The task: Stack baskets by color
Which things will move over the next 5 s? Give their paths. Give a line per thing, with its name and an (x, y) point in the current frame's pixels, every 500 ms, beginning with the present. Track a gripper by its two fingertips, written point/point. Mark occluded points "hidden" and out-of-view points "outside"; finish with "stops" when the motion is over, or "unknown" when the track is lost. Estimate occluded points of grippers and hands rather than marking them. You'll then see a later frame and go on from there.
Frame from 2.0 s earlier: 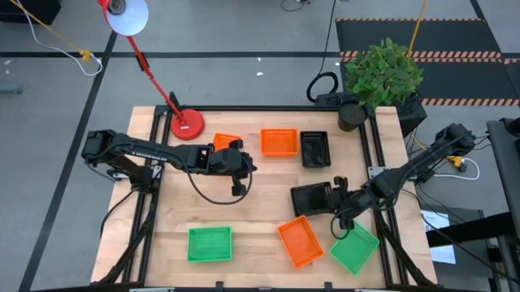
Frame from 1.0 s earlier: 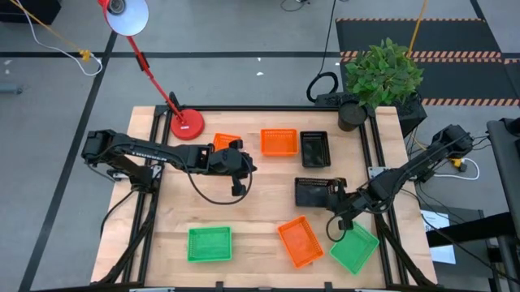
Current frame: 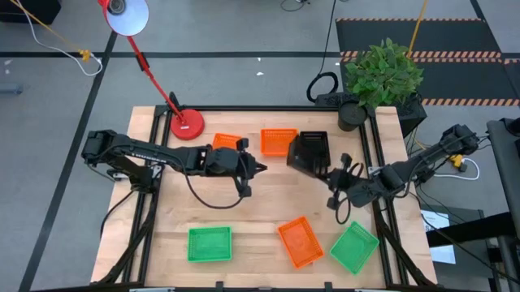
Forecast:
black plastic basket: (307, 157) (307, 152) (308, 146) (314, 132) (315, 129) (315, 131) (314, 130) (314, 130) (315, 130) (315, 132) (311, 136)
robot's left gripper: (267, 167)/(267, 168) (271, 162)/(271, 163) (272, 162)/(272, 163) (271, 155)/(271, 157) (269, 137)/(275, 149) (292, 126)/(300, 141) (291, 116)/(297, 125) (295, 122)/(295, 122) (293, 118)/(296, 124) (296, 121)/(296, 122) (297, 119)/(298, 120)
robot's right gripper: (316, 175)/(316, 175) (313, 170)/(313, 170) (312, 164)/(312, 164) (314, 152)/(314, 152) (311, 149)/(311, 148) (313, 148)/(313, 148) (313, 148)/(313, 148) (312, 148)/(313, 148) (312, 148)/(313, 148) (312, 148)/(312, 148) (299, 163)/(311, 153)

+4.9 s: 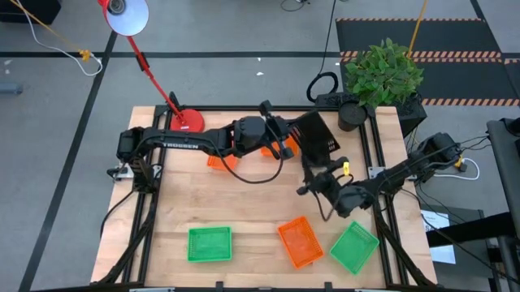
black plastic basket: (314, 135) (301, 136) (285, 139) (278, 147) (278, 150) (277, 151) (282, 153) (298, 155) (314, 150) (320, 143) (319, 142)
robot's left gripper: (298, 120)/(298, 120) (290, 120)/(290, 121) (276, 120)/(276, 120) (268, 128)/(268, 129) (269, 129)/(269, 131) (269, 131)/(269, 132) (270, 126)/(273, 137) (253, 133)/(258, 146) (256, 153)/(258, 162) (260, 161)/(261, 169) (260, 161)/(261, 169)
robot's right gripper: (302, 157)/(312, 150) (303, 179)/(314, 167) (291, 188)/(294, 170) (283, 185)/(285, 175) (280, 176)/(280, 167) (280, 170)/(280, 169) (281, 173)/(281, 173) (299, 176)/(299, 176) (318, 168)/(318, 167) (320, 160)/(320, 160) (317, 160)/(317, 160)

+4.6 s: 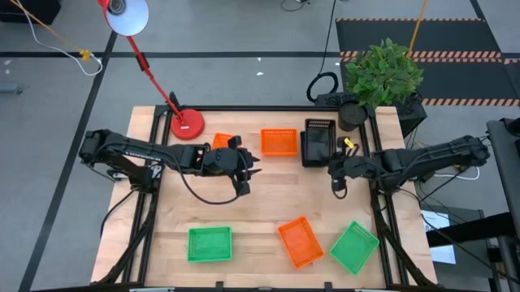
black plastic basket: (320, 141) (319, 143) (317, 144) (316, 145) (316, 146) stops
robot's left gripper: (260, 161)/(261, 169) (260, 161)/(261, 169) (260, 161)/(261, 170) (260, 161)/(261, 170) (260, 161)/(261, 170) (260, 161)/(261, 170) (260, 161)/(261, 170) (260, 161)/(261, 170) (262, 167)/(263, 176) (277, 202)/(275, 212) (287, 233)/(283, 242)
robot's right gripper: (320, 159)/(320, 158) (317, 160)/(317, 160) (318, 161)/(318, 161) (318, 161)/(318, 161) (317, 162)/(317, 162) (317, 162)/(318, 158) (317, 163)/(318, 155) (317, 160)/(318, 153) (312, 161)/(314, 152) (312, 183)/(312, 174) (315, 184)/(314, 176)

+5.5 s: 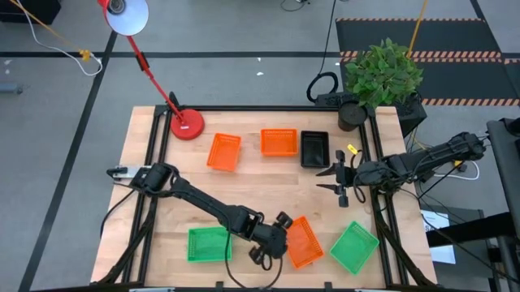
orange plastic basket: (301, 242) (301, 241) (294, 207) (287, 172) (280, 138) (282, 133) (283, 130) (281, 134) (280, 138) stops
robot's left gripper: (287, 240)/(282, 247) (287, 237)/(284, 240) (284, 230)/(283, 231) (273, 185)/(272, 186) (267, 150)/(267, 151) (270, 137)/(270, 138) (274, 144)/(274, 145) (273, 146)/(273, 147) (273, 147)/(273, 149) (271, 147)/(271, 150) (271, 143)/(270, 151)
robot's right gripper: (317, 184)/(317, 176) (317, 184)/(317, 176) (316, 180)/(317, 172) (316, 170)/(316, 166) stops

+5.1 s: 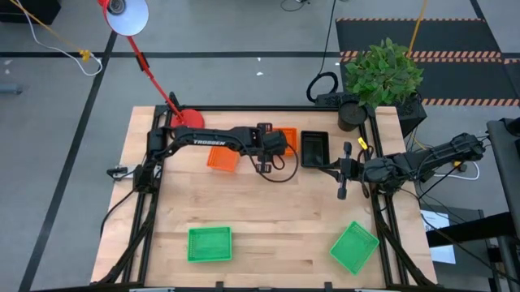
green plastic basket: (354, 247) (354, 247) (354, 247) (354, 247) (354, 247) (354, 247) (353, 245) (341, 234) (316, 223) (299, 213) (294, 216)
robot's left gripper: (270, 144)/(270, 152) (274, 168)/(273, 176) (268, 202)/(266, 211) (265, 202)/(263, 211) (265, 202)/(264, 211) (266, 201)/(264, 210) (267, 196)/(266, 205) (267, 196)/(266, 205) (272, 207)/(269, 215) (281, 216)/(277, 225) (280, 220)/(277, 225)
robot's right gripper: (319, 168)/(319, 168) (320, 174)/(320, 174) (317, 198)/(317, 197) (336, 239)/(335, 236) (356, 261)/(355, 257) (369, 270)/(366, 260) (369, 261)/(367, 255) (351, 249)/(351, 247) (328, 231)/(328, 231) (311, 221)/(311, 221) (305, 222)/(305, 221)

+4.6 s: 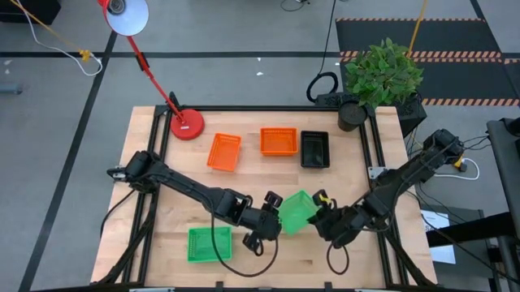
green plastic basket: (298, 212) (292, 217) (286, 223) (281, 227) (279, 228) (276, 228) (273, 217) (275, 200) (275, 204) (271, 202) (270, 201)
robot's left gripper: (281, 219)/(277, 228) (279, 222)/(278, 224) (269, 226)/(269, 227) (260, 233)/(260, 233) (258, 235)/(257, 236) (258, 235)/(257, 235) (257, 218)/(252, 227) (257, 216)/(254, 234) (276, 218)/(274, 236) (271, 210)/(271, 222) (267, 214)/(267, 216)
robot's right gripper: (308, 221)/(308, 220) (305, 222)/(305, 221) (303, 228)/(301, 222) (295, 214)/(294, 205) (284, 214)/(282, 205) (281, 208)/(281, 206) (283, 202)/(283, 202) (294, 190)/(294, 190) (291, 194)/(291, 194) (289, 190)/(289, 189) (287, 191)/(288, 190)

